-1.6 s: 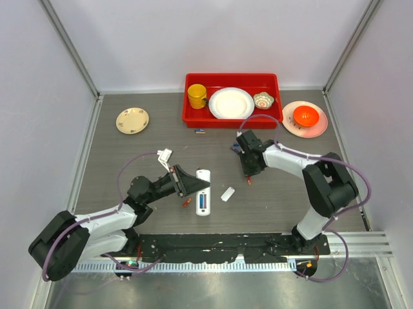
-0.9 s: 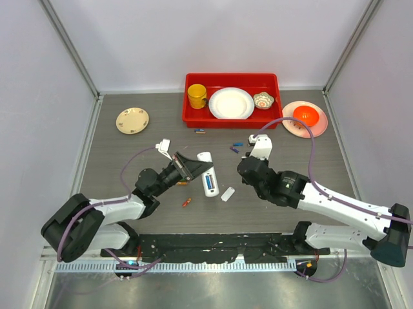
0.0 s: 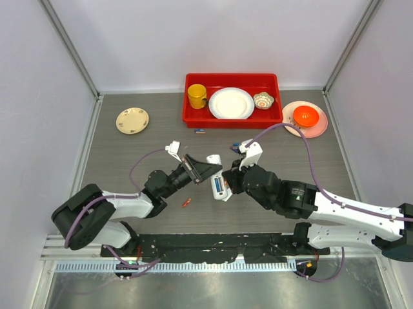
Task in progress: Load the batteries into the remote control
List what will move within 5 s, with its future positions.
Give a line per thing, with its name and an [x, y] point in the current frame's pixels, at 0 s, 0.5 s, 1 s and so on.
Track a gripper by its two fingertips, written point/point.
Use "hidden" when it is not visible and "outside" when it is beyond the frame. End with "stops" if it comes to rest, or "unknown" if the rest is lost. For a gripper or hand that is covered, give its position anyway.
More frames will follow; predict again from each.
robot's right gripper: [224, 173]/[226, 172] [222, 171]/[223, 170] [222, 174]/[223, 173] [223, 177]/[224, 176] [222, 179]/[225, 178] [220, 181]/[226, 179] [219, 179]/[231, 175] [222, 170]/[241, 169] [219, 173]/[231, 177] [218, 174]/[227, 178] [220, 173]/[227, 178]

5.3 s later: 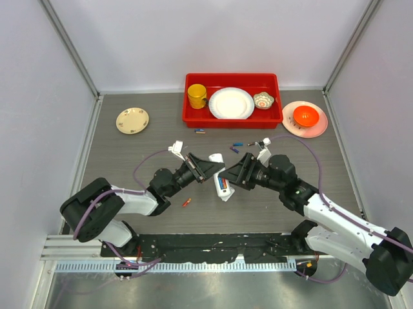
red-orange battery: [224, 183] [224, 184] [226, 182] [226, 182] [226, 179] [225, 177] [225, 176] [225, 177] [225, 177] [225, 177] [218, 176]

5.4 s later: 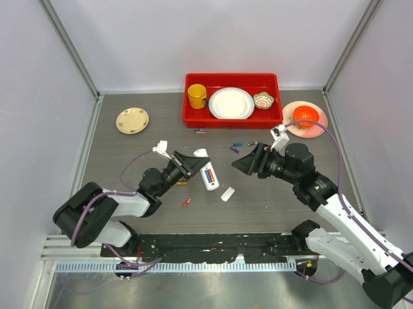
white remote control: [206, 169] [191, 181] [187, 185] [187, 185] [187, 185] [188, 185] [190, 185] [190, 185] [192, 185] [200, 182] [213, 176]
red-orange battery: [211, 175] [196, 188] [192, 192] [192, 192] [192, 192] [194, 192] [195, 192] [196, 192] [197, 192] [204, 188] [217, 181]
white battery cover: [228, 194] [228, 194] [228, 194] [224, 191] [228, 185] [230, 183] [230, 183] [230, 183] [230, 183] hidden [239, 176]
robot's left gripper: [208, 160]/[209, 158] [193, 169]/[192, 169] [188, 173]/[188, 173] [188, 173]/[189, 173] [188, 173]/[189, 173] [190, 174]/[190, 173] [192, 174]/[193, 174] [192, 175]/[193, 174] [193, 175]/[194, 175] [201, 168]/[202, 168] [218, 166]/[219, 165]
robot's right gripper: [233, 163]/[243, 165] [229, 197]/[237, 195] [232, 202]/[233, 202] [227, 197]/[227, 197] [219, 183]/[219, 182] [217, 171]/[226, 169] [224, 183]/[240, 180] [226, 188]/[239, 183] [227, 187]/[233, 185] [234, 179]/[241, 177] [240, 181]/[247, 179]

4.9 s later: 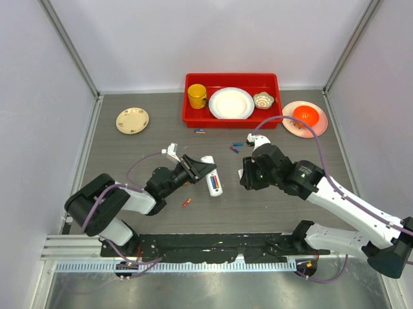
white remote control: [212, 176] [217, 175] [220, 175] [221, 175] [221, 175] [221, 176] [222, 176] [222, 176] [224, 177] [226, 179] [227, 178]
red-orange battery: [216, 182] [221, 181] [224, 180] hidden hidden hidden hidden hidden hidden hidden hidden
white battery cover: [243, 175] [231, 177] [223, 179] [223, 180] [223, 180] [223, 181] [224, 181] [224, 182] [226, 183] [228, 185] [229, 185]
robot's left gripper: [214, 166]/[215, 165] [222, 165]/[223, 163] [222, 165]/[223, 163] [223, 166]/[224, 164] [223, 166]/[224, 164] [224, 166]/[225, 165] [225, 167]/[226, 166] [225, 167]/[226, 165] [226, 169]/[228, 167] [228, 170]/[229, 169] [230, 168]/[231, 167]
robot's right gripper: [242, 182]/[249, 180] [229, 188]/[235, 185] [225, 186]/[231, 184] [224, 185]/[230, 183] [224, 185]/[230, 183] [224, 186]/[230, 183] [225, 186]/[231, 183] [225, 185]/[232, 183] [223, 184]/[232, 181] [220, 183]/[233, 179] [226, 172]/[240, 168]

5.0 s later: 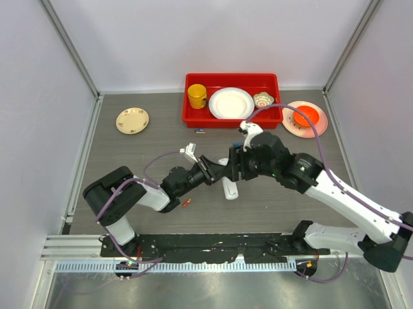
white remote control: [228, 179] [221, 173] [223, 176] [223, 176] [222, 175] [221, 173] [222, 175] [223, 172] [241, 163] [282, 153] [278, 154]
white battery cover: [230, 185] [221, 179] [223, 183] [223, 183] [222, 183] [221, 181] [222, 183] [223, 180] [226, 175] hidden hidden
robot's left gripper: [230, 169]/[232, 167] [225, 163]/[225, 161] [228, 166]/[228, 164] [228, 166]/[228, 164] [228, 166]/[228, 164] [227, 164]/[227, 163] [228, 165]/[228, 164] [227, 166]/[227, 162] [202, 161]/[203, 153] [185, 171]/[190, 166] [180, 179]/[189, 174]
robot's right gripper: [224, 172]/[238, 168] [231, 171]/[244, 171] [223, 180]/[230, 178] [221, 185]/[227, 183] [220, 184]/[224, 183] [220, 183]/[221, 183] [218, 179]/[222, 180] [218, 180]/[219, 181] [239, 151]/[244, 152] [283, 158]/[288, 157] [278, 160]/[284, 159]

